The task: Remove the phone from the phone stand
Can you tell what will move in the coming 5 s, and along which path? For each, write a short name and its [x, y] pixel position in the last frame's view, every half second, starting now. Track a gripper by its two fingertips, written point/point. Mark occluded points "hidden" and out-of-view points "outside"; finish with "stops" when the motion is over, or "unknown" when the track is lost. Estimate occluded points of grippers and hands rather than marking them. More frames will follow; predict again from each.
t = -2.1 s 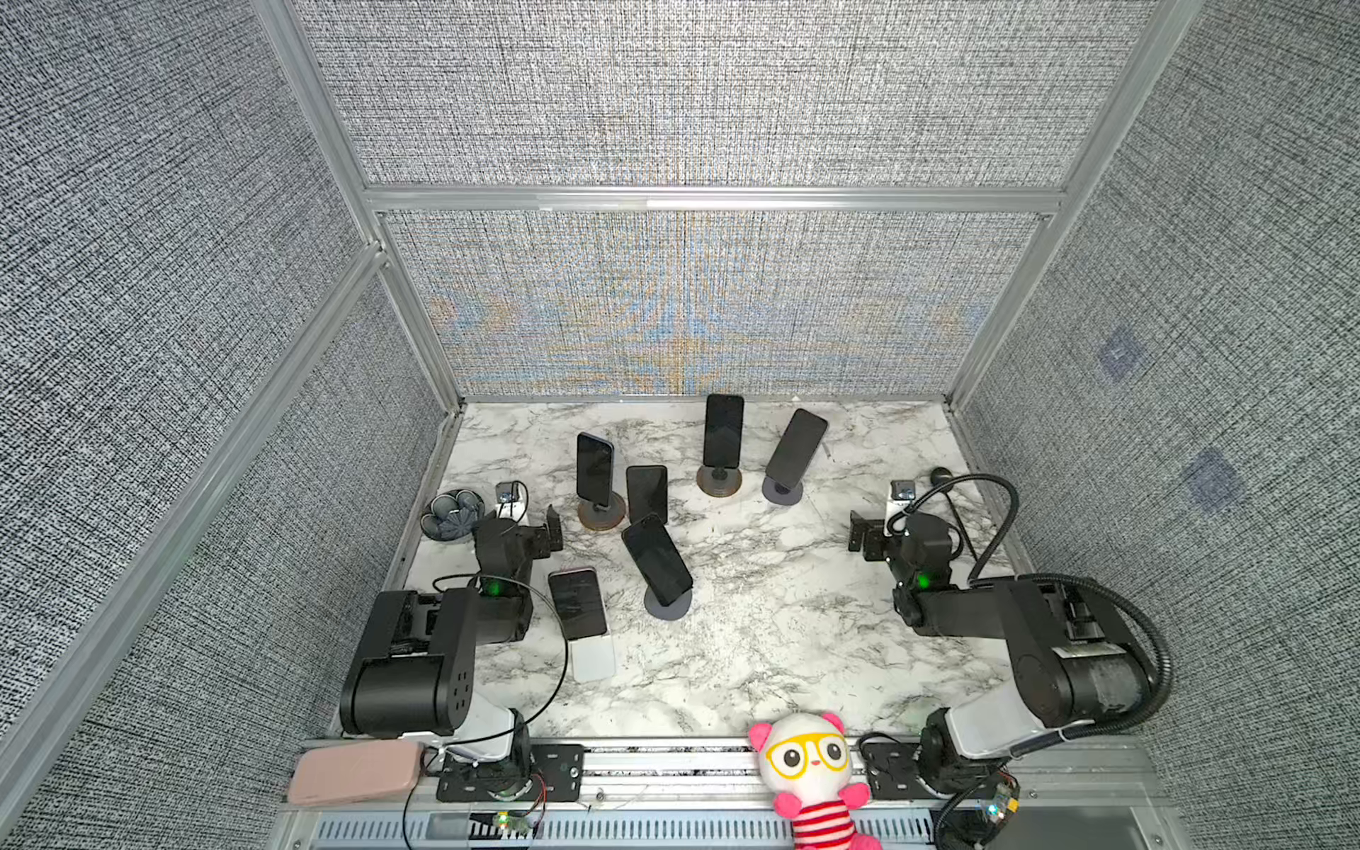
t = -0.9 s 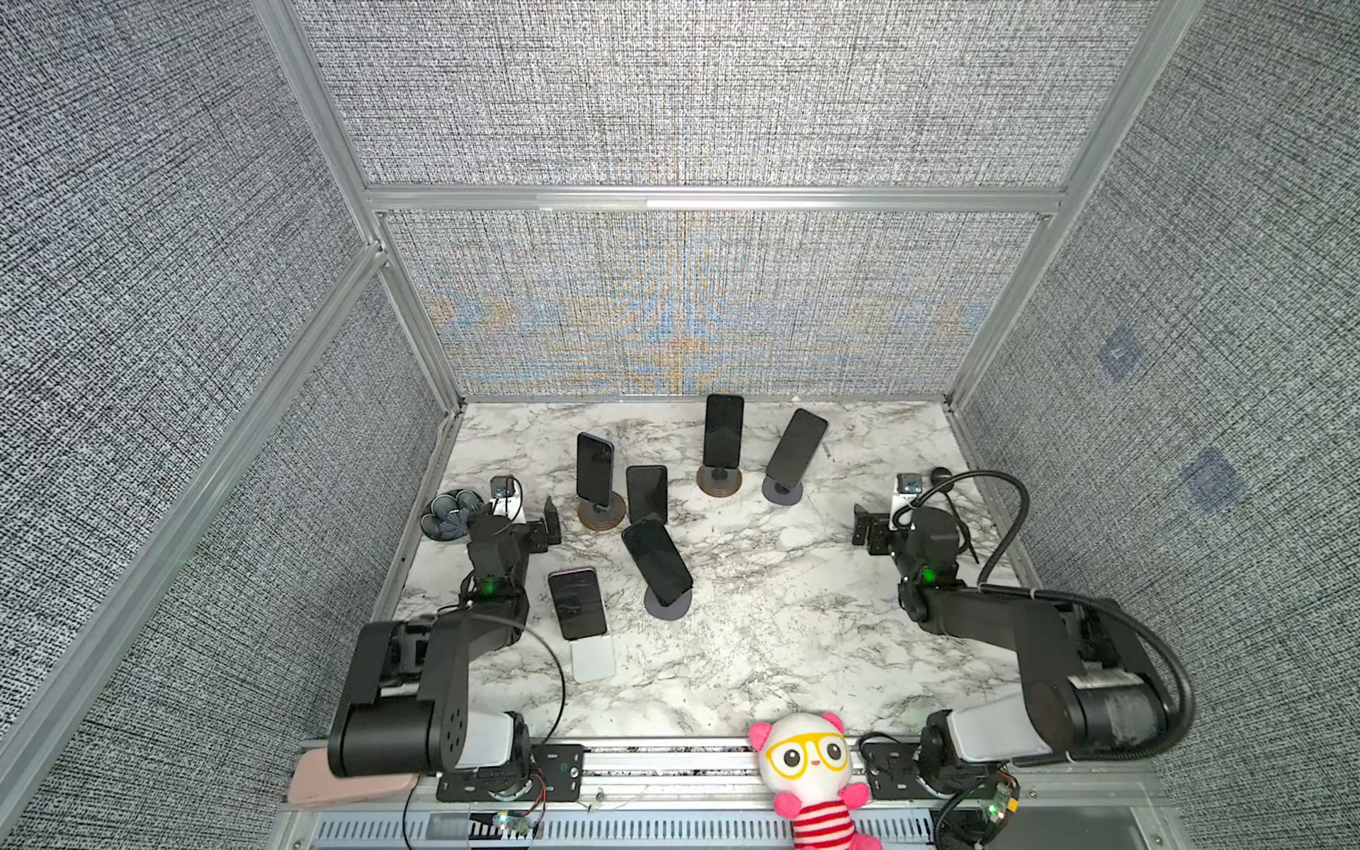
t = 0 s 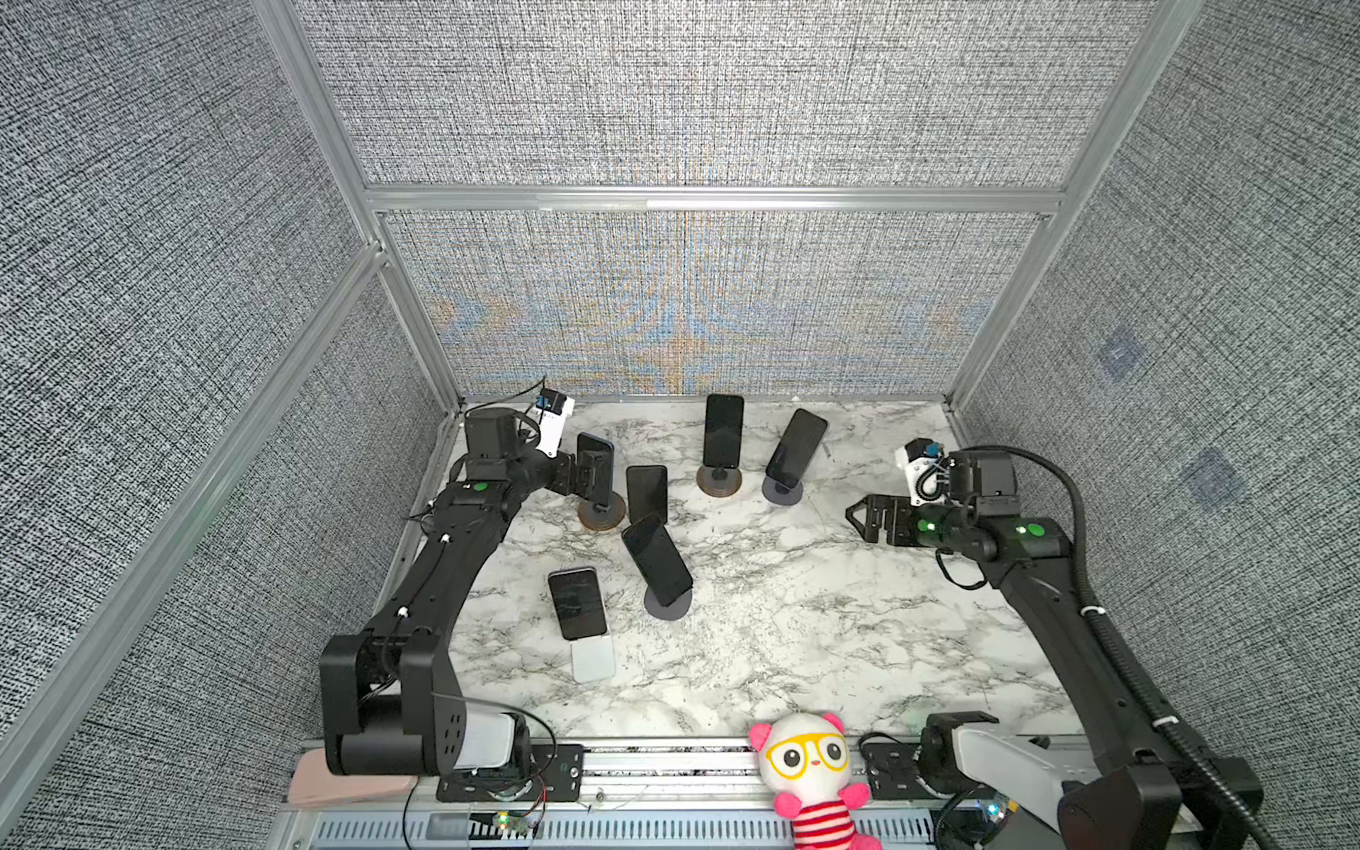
dark phone with blue edge: [595, 467] [595, 467] [595, 467] [595, 467] [595, 465] [588, 443] [620, 440] [687, 456] [701, 450] stops
robot's left gripper: [562, 442]/[607, 458] [572, 443]/[613, 460] [578, 443]/[618, 459] [581, 446]/[616, 459] [583, 447]/[613, 457] [563, 416]/[597, 424] [608, 420]/[637, 422] [669, 433]/[689, 431] [684, 437]/[698, 435] [700, 433]/[701, 433] [698, 434]/[700, 433]
robot's right gripper: [848, 513]/[896, 516] [852, 518]/[901, 521] [854, 526]/[904, 528] [857, 529]/[908, 531] [858, 532]/[909, 533] [855, 525]/[905, 526] [744, 503]/[774, 486] [683, 485]/[696, 476] [718, 466]/[718, 466] [711, 472]/[711, 472] [713, 485]/[746, 467]

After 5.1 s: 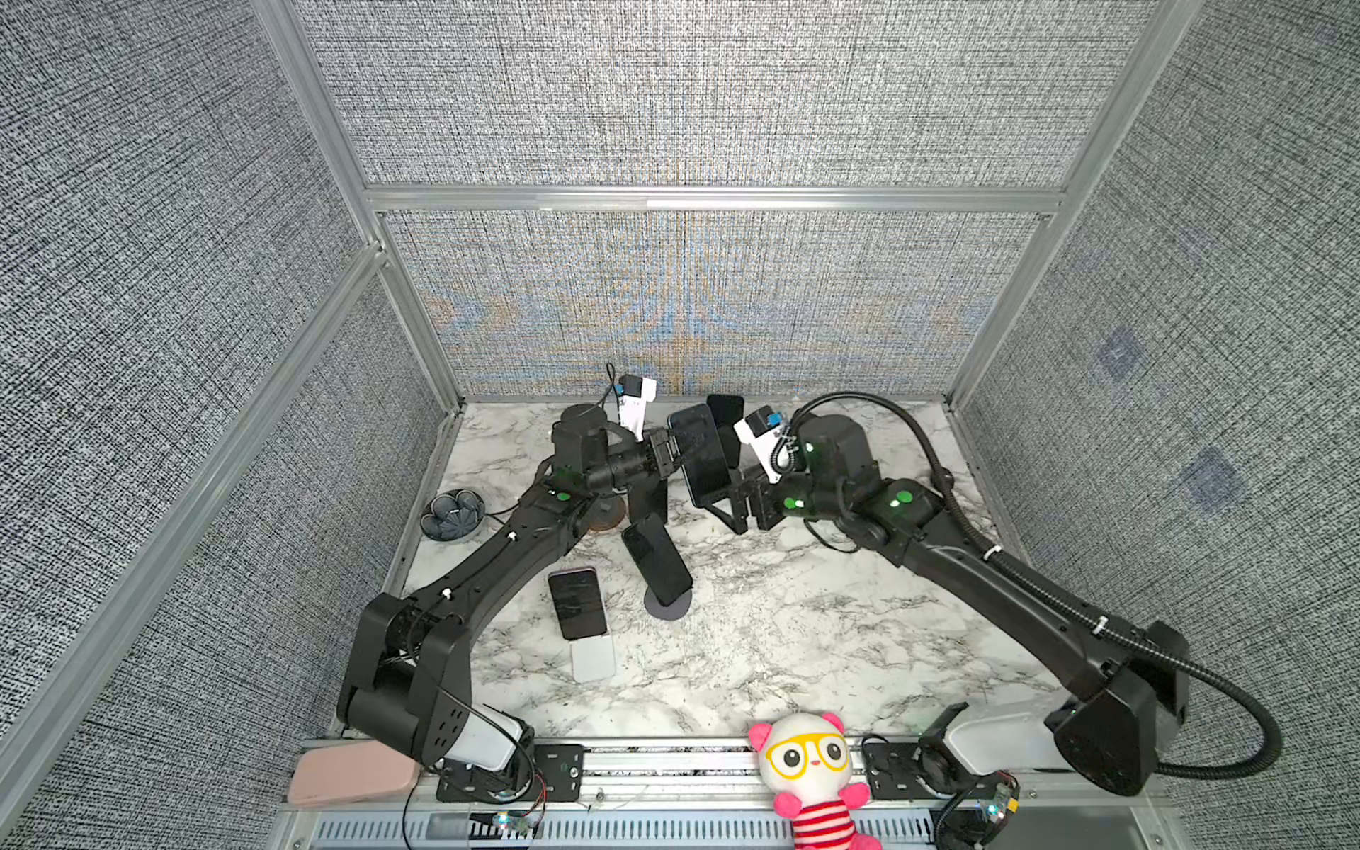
dark phone with blue edge: [699, 455] [706, 456] [713, 457] [803, 480] [891, 512] [909, 533] stops
robot's left gripper: [698, 436]/[701, 435] [706, 441]/[709, 441] [701, 441]/[716, 440] [686, 415]/[718, 422] [656, 459]/[695, 473] [641, 479]/[683, 497] [629, 492]/[676, 511] [617, 506]/[666, 524] [613, 514]/[653, 527] [629, 530]/[655, 534] [639, 531]/[649, 532]
robot's right gripper: [704, 498]/[742, 476] [686, 490]/[723, 471] [696, 481]/[721, 469] [786, 492]/[817, 483] [889, 536]/[921, 536] [890, 548]/[918, 549] [892, 545]/[920, 545] [891, 539]/[929, 540] [877, 508]/[915, 515] [866, 510]/[899, 517] [861, 512]/[893, 519]

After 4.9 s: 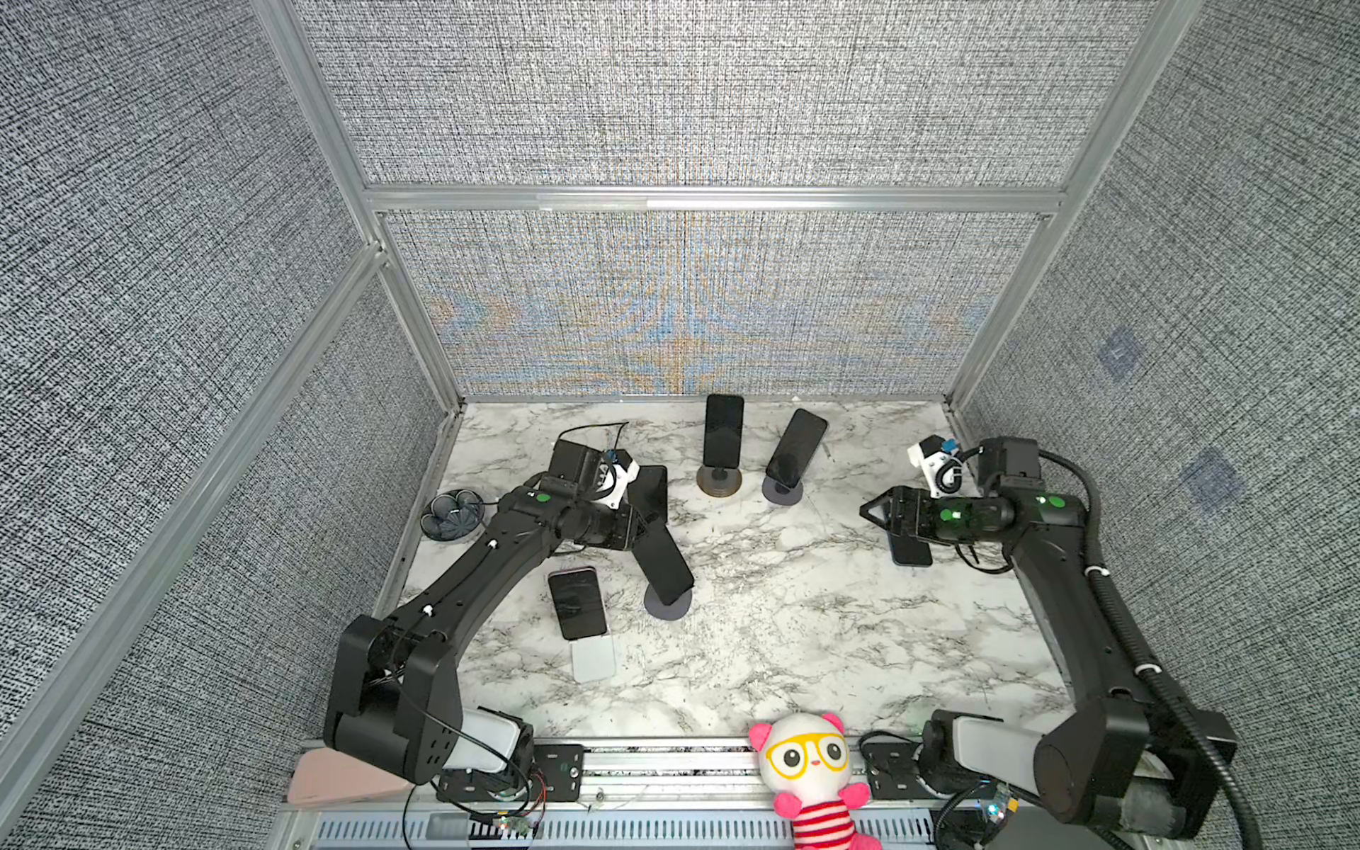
black phone: [661, 559] [659, 544] [710, 523] [731, 514] [735, 506] [745, 481] [744, 478] [752, 474] [807, 490] [848, 506] [847, 518]
robot's left gripper: [637, 531]/[649, 533] [650, 518]/[653, 519] [695, 493]/[698, 494] [716, 484]/[717, 485] [712, 479]/[726, 490] [722, 482]/[734, 491] [734, 478]/[736, 479] [743, 473]/[745, 474] [804, 485]/[807, 486] [844, 501]/[847, 501] [842, 519]/[845, 519]
robot's right gripper: [862, 511]/[893, 519] [849, 513]/[879, 518] [758, 512]/[769, 500] [739, 508]/[740, 501] [741, 501]/[741, 501] [755, 475]/[755, 474] [751, 474]/[751, 474] [771, 470]/[773, 466] [850, 485]/[871, 490] [900, 518]/[927, 524] [893, 535]/[937, 540]

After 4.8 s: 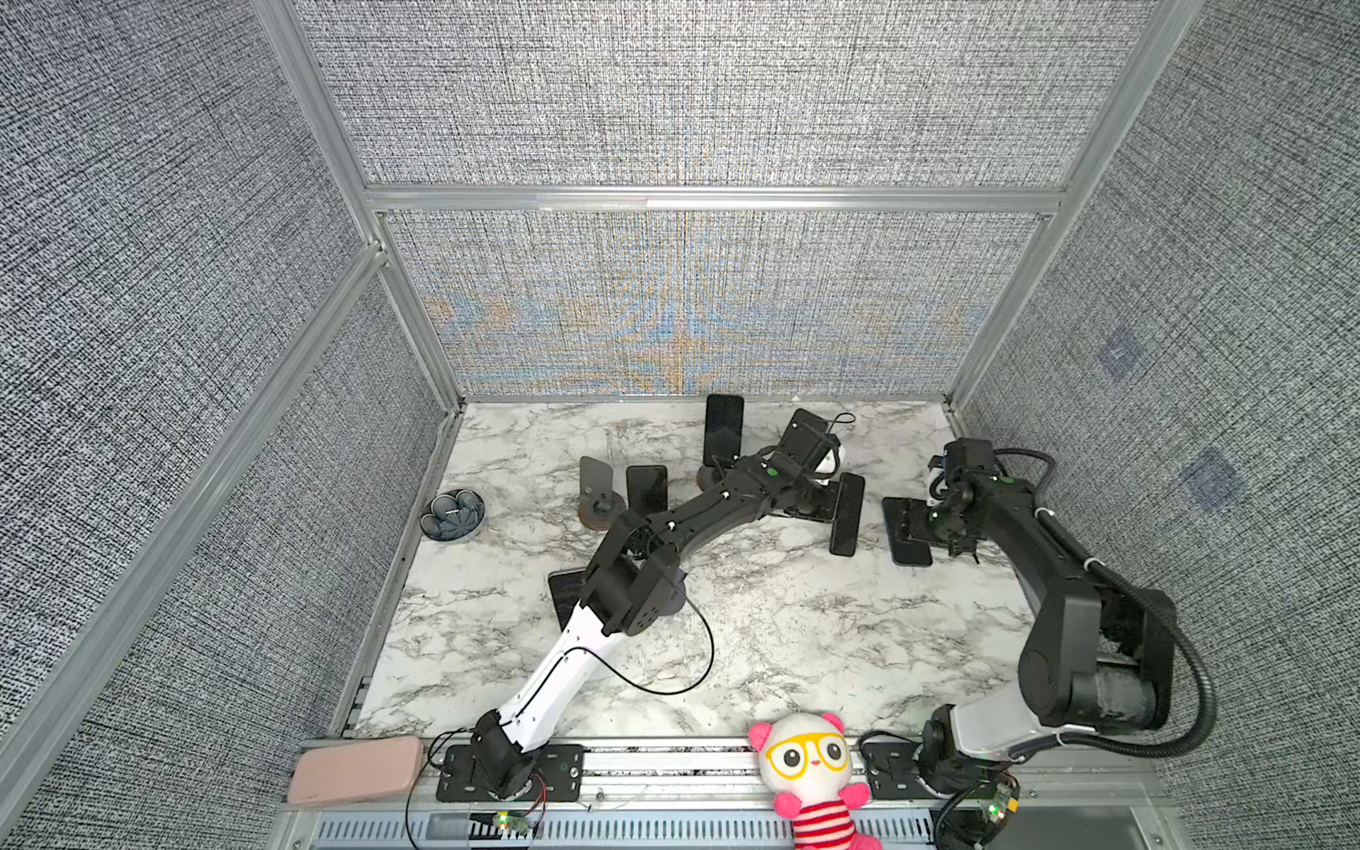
dark phone with blue edge: [907, 531] [907, 531] [907, 531] [907, 534] [901, 542] [892, 542] [880, 544] stops
black phone: [846, 514] [849, 524] [849, 534] [846, 540] stops
robot's left gripper: [844, 511]/[847, 511] [844, 522]/[847, 522] [845, 531]/[848, 530] [836, 541]/[841, 539] [829, 544]/[842, 540] [827, 545]/[848, 539] [828, 545]/[857, 539] [819, 551]/[856, 544] [807, 561]/[848, 557] [801, 564]/[841, 560] [803, 550]/[845, 551]
robot's right gripper: [898, 531]/[938, 538] [885, 535]/[926, 538] [886, 538]/[922, 539] [889, 541]/[921, 542] [886, 549]/[916, 550] [876, 551]/[904, 552] [863, 549]/[893, 552] [869, 544]/[902, 546] [860, 551]/[898, 550] [866, 550]/[904, 547] [871, 524]/[909, 524]

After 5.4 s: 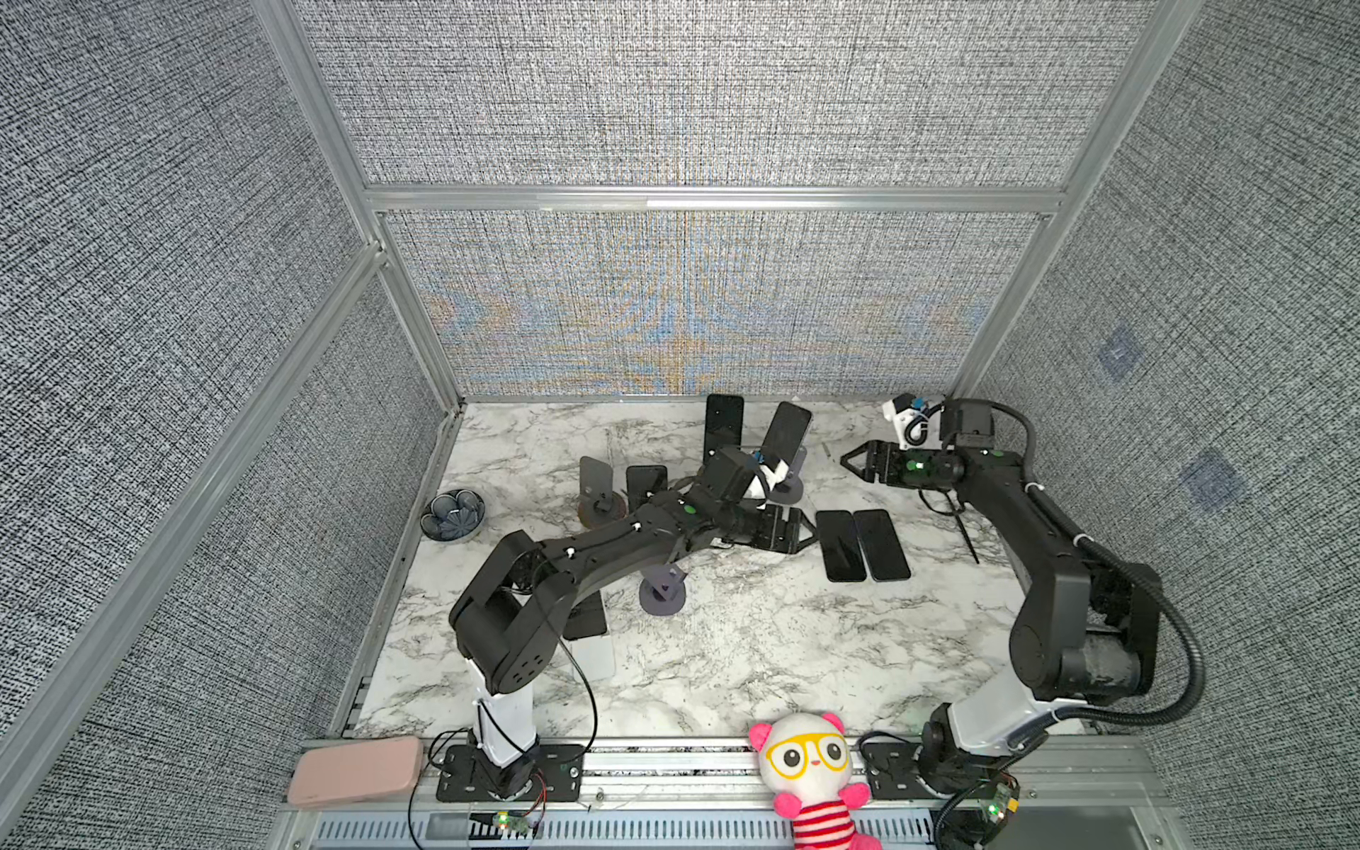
robot's left gripper: [778, 530]/[818, 536] [754, 527]/[793, 532] [752, 527]/[791, 532] [751, 528]/[790, 534] [754, 525]/[793, 530] [751, 525]/[791, 531] [738, 510]/[779, 521] stops
robot's right gripper: [842, 461]/[868, 466] [812, 433]/[828, 435] [793, 425]/[807, 427] [794, 424]/[801, 425] [804, 414]/[806, 414] [813, 422]/[816, 422] [802, 438]/[823, 440] [796, 452]/[802, 453] [827, 440]/[828, 441] [803, 444]/[814, 445] [814, 441]/[814, 441]

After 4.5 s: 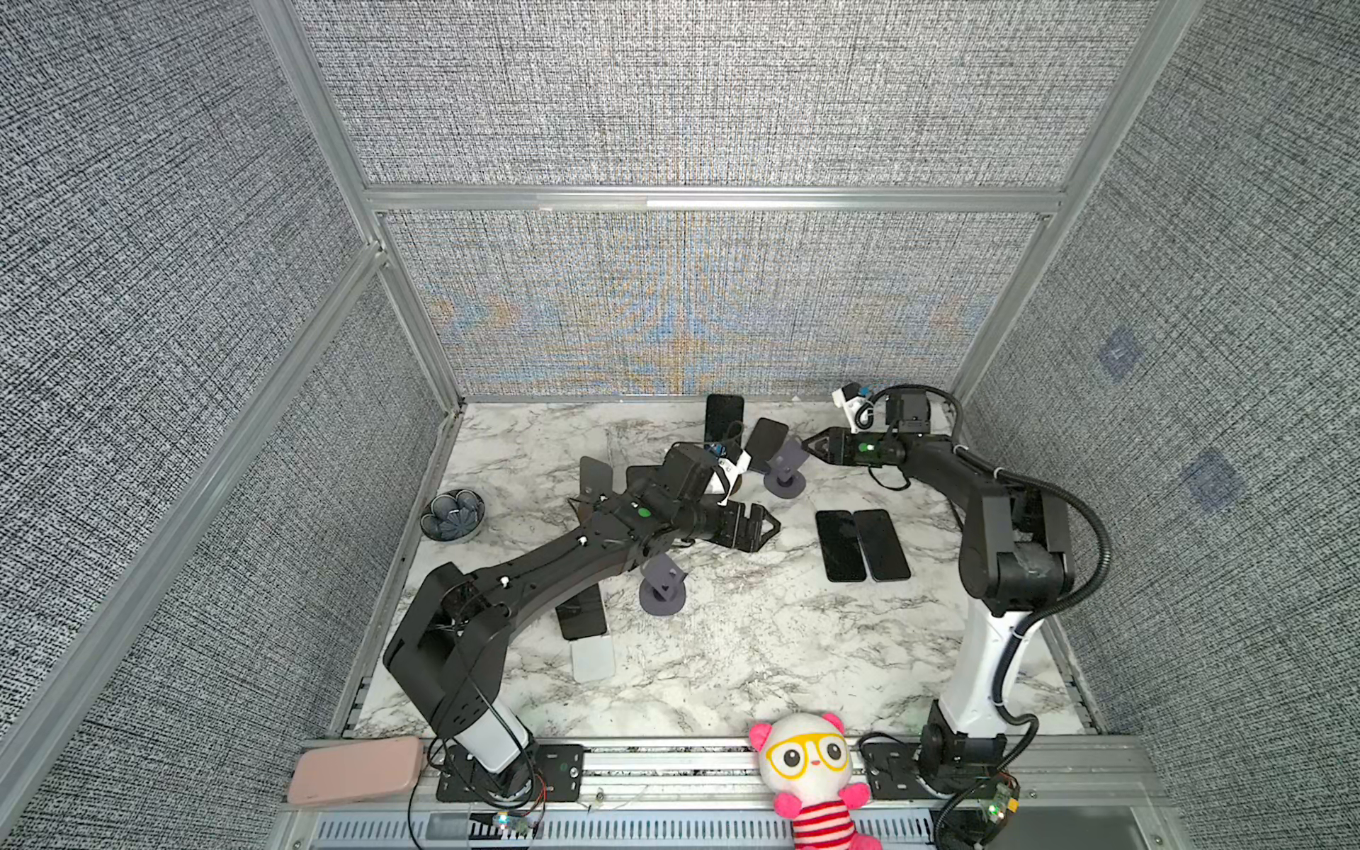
purple phone stand: [786, 470] [787, 470] [788, 470] [788, 470] [798, 468] [799, 467] [800, 467] [828, 465] [855, 462] stops
robot's left gripper: [736, 516]/[778, 527] [733, 517]/[775, 528] [731, 518]/[773, 530] [730, 519]/[772, 531] [730, 517]/[772, 529] [735, 514]/[778, 525] [733, 516]/[775, 527] [730, 516]/[772, 528] [732, 515]/[774, 527] [720, 507]/[765, 522] [694, 508]/[741, 524]
robot's right gripper: [803, 444]/[814, 445] [814, 441]/[814, 441] [814, 440]/[830, 443] [789, 447]/[796, 448] [842, 434]/[842, 435] [813, 442]/[827, 445] [798, 455]/[801, 456] [833, 448]/[834, 448] [872, 444]/[883, 448] [824, 424]/[865, 427] [770, 423]/[814, 429]

